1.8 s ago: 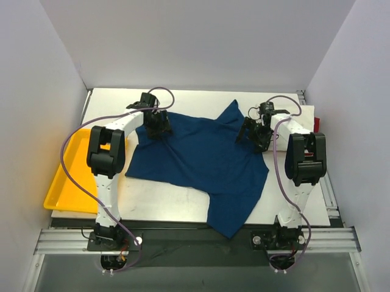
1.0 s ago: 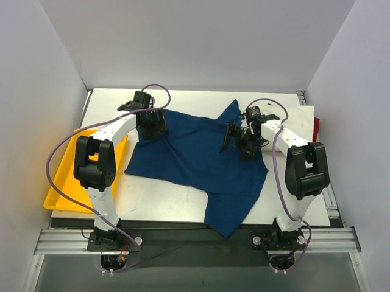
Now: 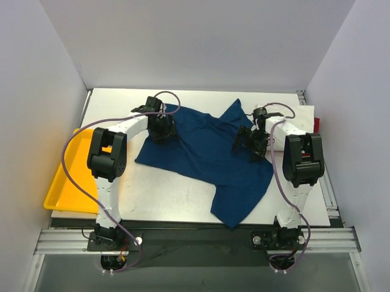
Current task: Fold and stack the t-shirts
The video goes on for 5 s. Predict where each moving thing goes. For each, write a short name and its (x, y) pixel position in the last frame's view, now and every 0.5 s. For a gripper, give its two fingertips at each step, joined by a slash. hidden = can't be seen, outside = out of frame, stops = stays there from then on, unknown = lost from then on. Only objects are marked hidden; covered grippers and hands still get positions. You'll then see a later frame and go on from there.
robot's left gripper: (166, 143)/(178, 139) (145, 145)/(157, 140) (135, 161)/(142, 158) (133, 163)/(138, 161) (135, 162)/(139, 160) (137, 163)/(137, 163) (136, 152)/(136, 152) (133, 153)/(133, 153) (131, 160)/(131, 160) (134, 163)/(134, 163) (130, 163)/(130, 163)
robot's right gripper: (232, 152)/(250, 161) (233, 150)/(251, 159) (233, 149)/(250, 157) (233, 148)/(251, 157) (233, 148)/(251, 157) (234, 148)/(251, 157) (232, 145)/(249, 154) (234, 168)/(254, 175) (238, 207)/(257, 214) (242, 209)/(250, 213) (237, 183)/(250, 188)

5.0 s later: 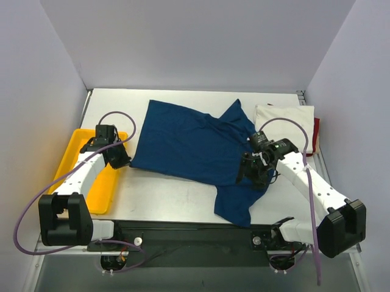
navy blue t-shirt: (207, 155) (207, 155) (207, 155) (207, 155) (206, 155) (204, 155) (200, 159) (197, 157) (197, 154) (198, 150) (199, 148)
robot's left gripper: (130, 163)/(130, 163) (131, 163)/(131, 163) (131, 165)/(131, 165) (131, 165)/(131, 165) (131, 165)/(131, 165) (128, 160)/(128, 160) (121, 166)/(121, 166) (125, 172)/(125, 172) (129, 163)/(129, 163) (130, 152)/(130, 152) (131, 144)/(131, 144)
robot's right gripper: (237, 183)/(250, 188) (247, 218)/(258, 222) (242, 223)/(250, 225) (243, 223)/(246, 224) (243, 219)/(245, 220) (240, 218)/(243, 219) (244, 228)/(246, 229) (242, 209)/(245, 210) (247, 178)/(249, 179) (251, 150)/(253, 151) (254, 143)/(256, 144)

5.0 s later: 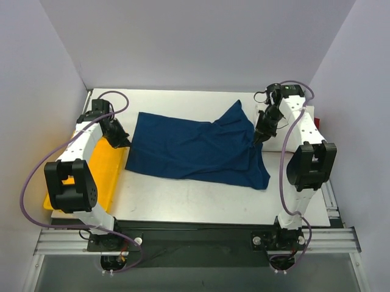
navy blue t-shirt: (199, 148) (199, 147) (199, 147) (199, 147) (199, 147) (199, 148) (199, 149) (195, 156) (195, 162) stops
robot's left gripper: (131, 145)/(131, 145) (132, 142)/(132, 142) (129, 137)/(135, 133) (149, 135)/(158, 130) (155, 158)/(164, 154) (154, 161)/(163, 156) (152, 162)/(162, 157) (145, 173)/(155, 168) (140, 181)/(151, 175) (144, 171)/(156, 165) (143, 171)/(156, 164)
robot's right gripper: (254, 143)/(256, 144) (254, 141)/(256, 142) (249, 137)/(255, 139) (248, 148)/(261, 153) (256, 170)/(267, 175) (258, 178)/(267, 182) (262, 187)/(264, 188) (263, 193)/(265, 194) (262, 194)/(271, 198) (242, 183)/(250, 185) (237, 186)/(243, 188)

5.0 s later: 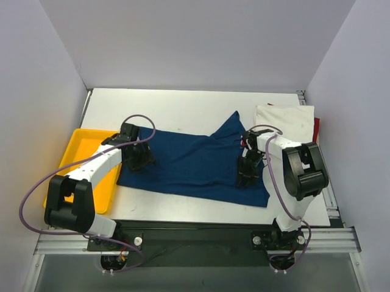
robot's right gripper: (237, 186)/(243, 188) (235, 180)/(238, 180) (234, 179)/(240, 180) (236, 176)/(237, 176) (227, 164)/(229, 164) (216, 157)/(218, 157) (208, 151)/(215, 153) (213, 157)/(222, 158) (215, 160)/(221, 161) stops

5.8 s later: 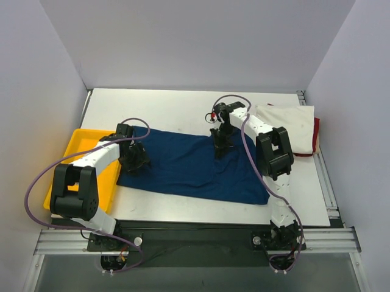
navy blue t-shirt: (195, 164) (195, 164) (195, 164) (195, 164) (196, 165) (197, 167) (198, 170) (199, 176) (200, 182) stops
robot's left gripper: (139, 174)/(151, 167) (138, 174)/(150, 167) (138, 171)/(150, 165) (140, 174)/(152, 167) (140, 176)/(152, 170) (140, 181)/(152, 174) (143, 162)/(155, 155) (144, 170)/(156, 164) (142, 181)/(154, 174) (144, 176)/(156, 169) (147, 154)/(159, 147)
robot's right gripper: (215, 158)/(217, 158) (209, 154)/(212, 154) (208, 155)/(220, 156) (243, 191)/(256, 195) (250, 196)/(263, 200) (259, 200)/(273, 204) (249, 165)/(263, 169) (234, 180)/(246, 183) (237, 194)/(250, 199) (241, 180)/(254, 184) (238, 133)/(250, 136)

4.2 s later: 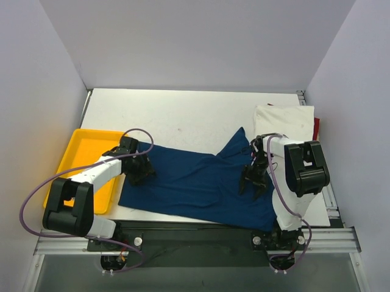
navy blue t-shirt: (200, 184) (201, 184) (202, 184) (203, 184) (203, 184) (204, 183) (204, 183) (204, 183) (204, 183) (205, 179) (207, 173)
robot's left gripper: (144, 182)/(156, 175) (146, 159)/(158, 152) (148, 150)/(160, 143) (148, 147)/(160, 141) (142, 142)/(154, 137) (133, 142)/(140, 141) (134, 143)/(139, 142) (135, 144)/(141, 143) (139, 145)/(139, 145) (142, 140)/(142, 140) (142, 130)/(142, 130)
robot's right gripper: (240, 194)/(253, 199) (239, 157)/(252, 161) (238, 130)/(249, 134) (238, 128)/(243, 130) (244, 132)/(245, 133) (252, 128)/(253, 128) (252, 129)/(254, 129) (256, 129)/(257, 130) (256, 129)/(258, 130) (261, 121)/(262, 122) (260, 115)/(261, 116)

